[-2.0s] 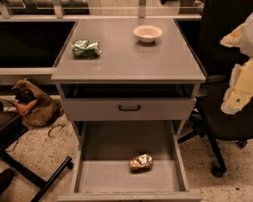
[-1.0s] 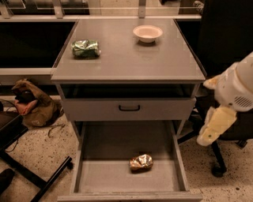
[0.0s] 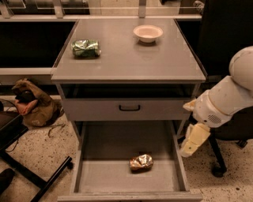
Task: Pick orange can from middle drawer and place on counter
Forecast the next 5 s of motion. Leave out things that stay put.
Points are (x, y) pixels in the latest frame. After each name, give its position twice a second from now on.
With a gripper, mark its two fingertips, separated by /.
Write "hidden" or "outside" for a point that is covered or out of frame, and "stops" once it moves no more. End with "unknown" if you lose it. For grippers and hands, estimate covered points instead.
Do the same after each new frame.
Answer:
robot gripper with yellow fingers: (183, 154)/(183, 107) (176, 159)/(176, 116) (169, 163)/(169, 125) (163, 169)/(164, 134) (159, 175)/(161, 142) (153, 181)/(157, 147) (142, 182)/(147, 150) (141, 181)/(146, 150) (136, 180)/(143, 148) (132, 178)/(139, 146) (131, 177)/(139, 148)

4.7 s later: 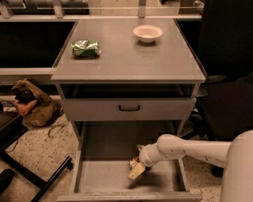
crushed orange can: (141, 162) (140, 161) (139, 161) (139, 160) (138, 152) (140, 147) (140, 136) (137, 120) (135, 106) (135, 90) (135, 65)
robot gripper with yellow fingers: (130, 178)/(138, 146) (131, 176)/(139, 148) (132, 172)/(139, 150) (131, 167)/(137, 151) (130, 157)/(135, 143) (132, 152)/(137, 138) (131, 141)/(136, 125) (127, 124)/(134, 107) (125, 111)/(133, 93) (124, 95)/(133, 76) (124, 70)/(135, 50)

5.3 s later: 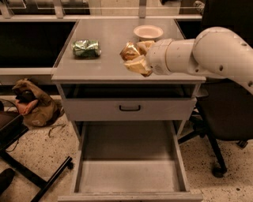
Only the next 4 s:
crushed orange can: (136, 59) (126, 59) (119, 57) (118, 56) (123, 57) (123, 57) (123, 57) (122, 59) (122, 62)
robot gripper with yellow fingers: (125, 64)/(136, 44) (116, 65)/(127, 46) (109, 64)/(121, 44) (108, 62)/(120, 43) (112, 62)/(124, 45) (112, 61)/(125, 45) (113, 61)/(125, 45) (111, 65)/(127, 43) (108, 73)/(132, 38)

